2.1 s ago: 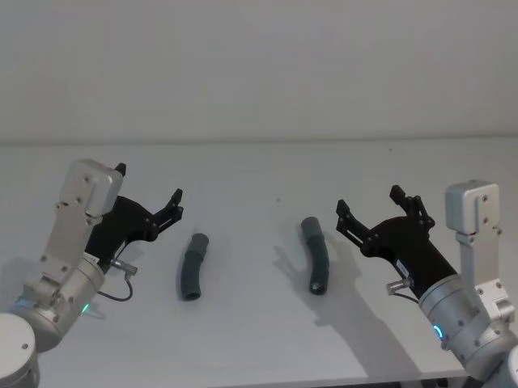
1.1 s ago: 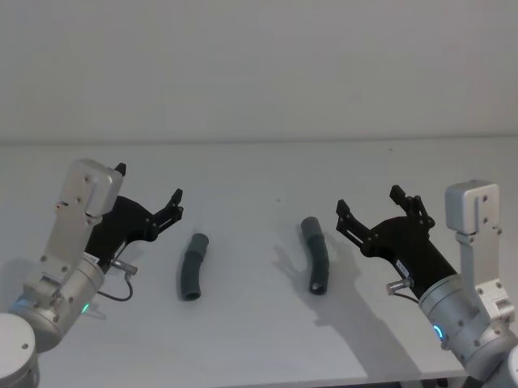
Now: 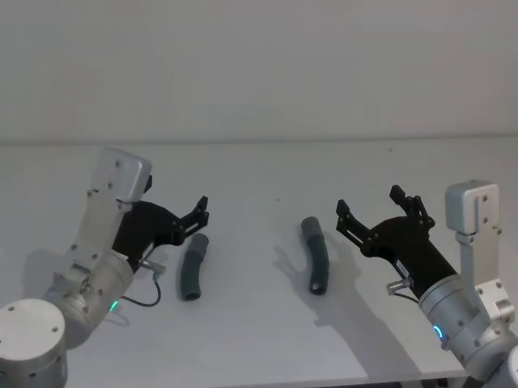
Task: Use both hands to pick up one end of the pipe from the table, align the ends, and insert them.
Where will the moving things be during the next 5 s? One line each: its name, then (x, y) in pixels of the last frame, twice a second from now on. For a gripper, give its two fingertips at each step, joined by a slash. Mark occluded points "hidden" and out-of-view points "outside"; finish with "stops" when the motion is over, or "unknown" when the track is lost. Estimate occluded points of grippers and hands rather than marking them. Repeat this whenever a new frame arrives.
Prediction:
robot's left gripper: (152, 179)/(205, 201) (157, 204)/(209, 226) (167, 213)/(219, 233) (177, 221)/(228, 236) (180, 226)/(230, 239) (183, 232)/(232, 247) (184, 235)/(232, 254) (178, 243)/(226, 261) (176, 247)/(220, 260) (187, 251)/(208, 256) (190, 252)/(206, 256)

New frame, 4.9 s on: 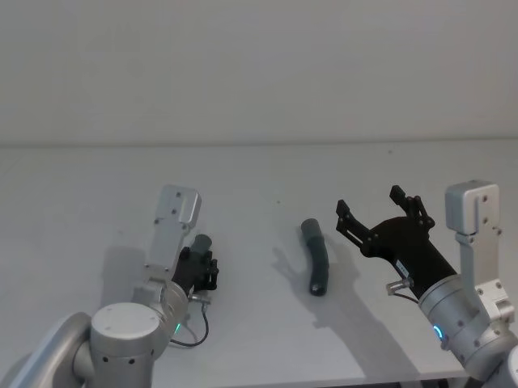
gray hose with white connector: (195, 263) (200, 247) (207, 216) (207, 197) (194, 195) (173, 200) (156, 207) (165, 209) (180, 213) (185, 216) (182, 217)
robot's left gripper: (189, 252)/(206, 256) (194, 239)/(211, 243) (205, 202)/(221, 208) (210, 182)/(223, 191) (203, 182)/(213, 193) (181, 192)/(186, 205) (163, 199)/(165, 213) (178, 201)/(180, 214) (193, 205)/(195, 217) stops
robot's right gripper: (340, 203)/(393, 187) (340, 203)/(393, 187) (340, 203)/(393, 187) (340, 203)/(393, 187) (336, 203)/(388, 187) (320, 210)/(369, 195) (306, 230)/(352, 215) (308, 240)/(352, 225) (306, 247)/(350, 232) (299, 249)/(342, 229) (302, 252)/(345, 230)

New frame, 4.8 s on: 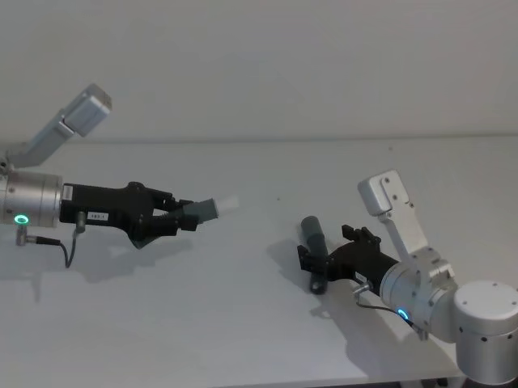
gray hose with white connector: (184, 217) (179, 217) (176, 217) (171, 217) (167, 217) (168, 217) (174, 220) (181, 223) (177, 228) (172, 232) (171, 236)
gray corrugated hose: (317, 255) (317, 255) (317, 255) (319, 254) (318, 252) (322, 245) (315, 238) (307, 230) (303, 235) (305, 250) (311, 269)
robot's left gripper: (193, 209)/(196, 220) (188, 209)/(191, 221) (185, 209)/(188, 220) (181, 207)/(184, 218) (176, 208)/(180, 218) (178, 208)/(182, 219) (190, 209)/(192, 221) (194, 213)/(195, 225) (187, 219)/(188, 232) (182, 223)/(182, 236) (183, 227)/(181, 240)
robot's right gripper: (300, 250)/(343, 228) (304, 252)/(347, 232) (299, 252)/(342, 233) (300, 255)/(334, 239) (310, 250)/(323, 244) (314, 243)/(324, 238) (308, 232)/(317, 225) (299, 231)/(307, 222) (296, 239)/(302, 228) (299, 257)/(302, 243) (309, 276)/(308, 260)

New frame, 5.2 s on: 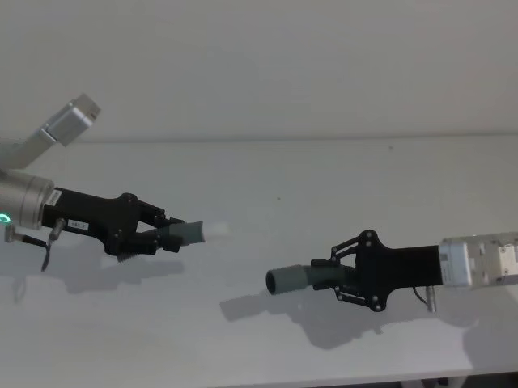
gray hose with white connector: (172, 237) (170, 238) (181, 239) (191, 241) (196, 244) (198, 247) (201, 249) (205, 250) (209, 251) (212, 251) (214, 251)
gray corrugated hose: (315, 277) (322, 284) (318, 269) (315, 254) (314, 248) (314, 244) (314, 240) (312, 239) (311, 238) stops
robot's left gripper: (183, 229)/(181, 242) (182, 229)/(180, 242) (191, 227)/(189, 240) (204, 232)/(203, 245) (203, 235)/(202, 248) (205, 238)/(204, 251) (212, 242)/(212, 255) (217, 244)/(216, 256) (219, 244)/(219, 256) (221, 244)/(221, 256) (224, 244)/(224, 256)
robot's right gripper: (314, 283)/(312, 267) (321, 289)/(318, 274) (314, 271)/(312, 256) (311, 258)/(310, 243) (314, 251)/(314, 236) (313, 246)/(313, 232) (311, 244)/(311, 229) (310, 243)/(310, 229) stops

